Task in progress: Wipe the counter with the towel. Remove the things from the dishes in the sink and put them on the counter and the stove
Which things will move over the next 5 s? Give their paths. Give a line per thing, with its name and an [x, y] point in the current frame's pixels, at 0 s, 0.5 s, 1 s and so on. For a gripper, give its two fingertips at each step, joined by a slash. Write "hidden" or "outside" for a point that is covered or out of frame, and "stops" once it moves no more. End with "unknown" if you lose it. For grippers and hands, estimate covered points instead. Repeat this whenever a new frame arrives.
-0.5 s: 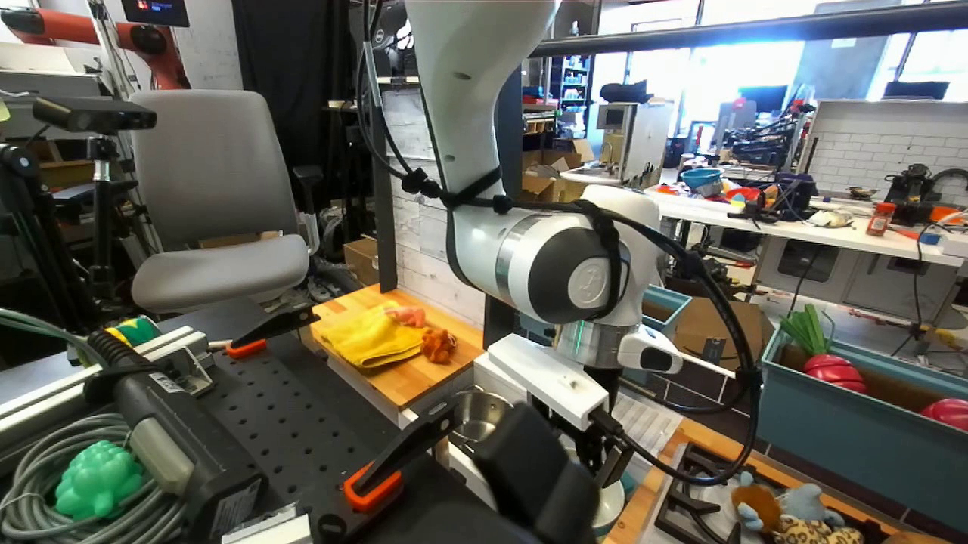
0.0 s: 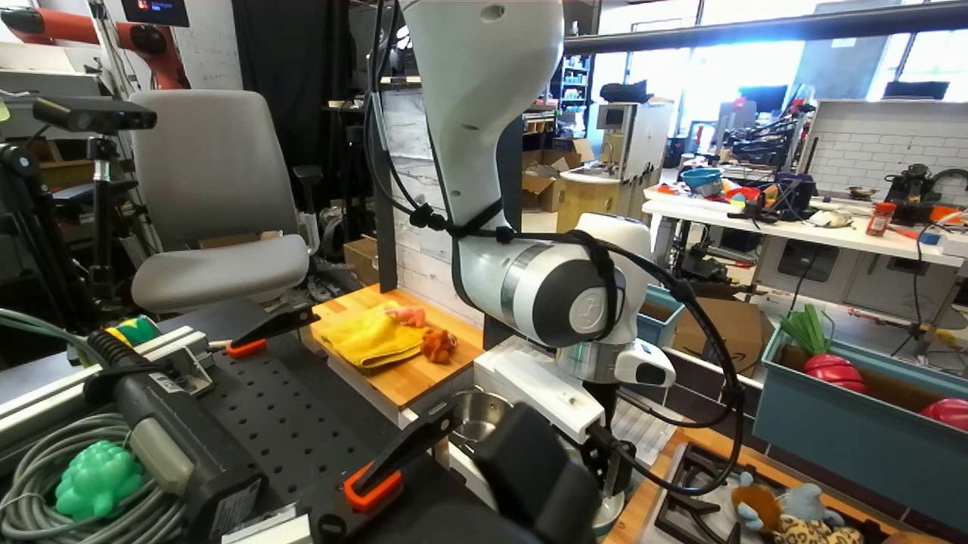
small green toy vegetable: hidden hidden hidden hidden hidden [537, 417] [411, 372] [372, 301] [396, 271] [420, 296] [443, 322]
gripper: [592, 507]/[548, 468] [591, 516]/[560, 487] [588, 520]/[557, 491] [576, 509]/[572, 506] [572, 496]/[570, 494] [556, 415]/[554, 414] [433, 361]/[431, 360] [385, 282]/[384, 282] [414, 261]/[413, 261] [432, 259]/[420, 258] [424, 237]/[394, 244]

